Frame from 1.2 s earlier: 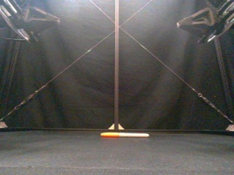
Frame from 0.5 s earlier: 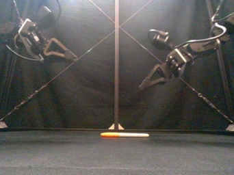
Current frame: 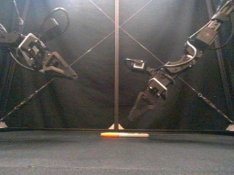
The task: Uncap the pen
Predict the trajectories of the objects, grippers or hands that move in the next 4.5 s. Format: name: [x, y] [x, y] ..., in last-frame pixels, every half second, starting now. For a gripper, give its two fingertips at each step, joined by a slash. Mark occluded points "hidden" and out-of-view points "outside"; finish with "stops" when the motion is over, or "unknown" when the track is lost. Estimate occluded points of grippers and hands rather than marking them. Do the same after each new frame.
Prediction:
white marker pen body: [127, 135] [127, 134] [127, 132] [115, 101] [107, 81] [104, 75] [104, 72] [112, 71] [121, 69] [128, 68]
orange pen cap: [110, 135] [111, 134] [111, 132] [98, 99] [90, 77] [87, 71] [87, 68] [81, 67] [73, 66] [67, 65]
robot's left gripper: [69, 72]/[66, 69] [71, 75]/[65, 68] [72, 74]/[66, 66] [79, 67]/[75, 58] [80, 68]/[78, 59] [82, 71]/[81, 62] [83, 68]/[82, 64] [79, 63]/[78, 59] [66, 62]/[64, 58] [64, 62]/[62, 58]
robot's right gripper: [129, 107]/[129, 108] [134, 121]/[135, 121] [138, 128]/[138, 128] [123, 87]/[122, 89] [119, 75]/[119, 77] [116, 68]/[115, 69] [116, 67]/[116, 69] [130, 61]/[129, 63] [140, 62]/[138, 64] [141, 60]/[139, 62]

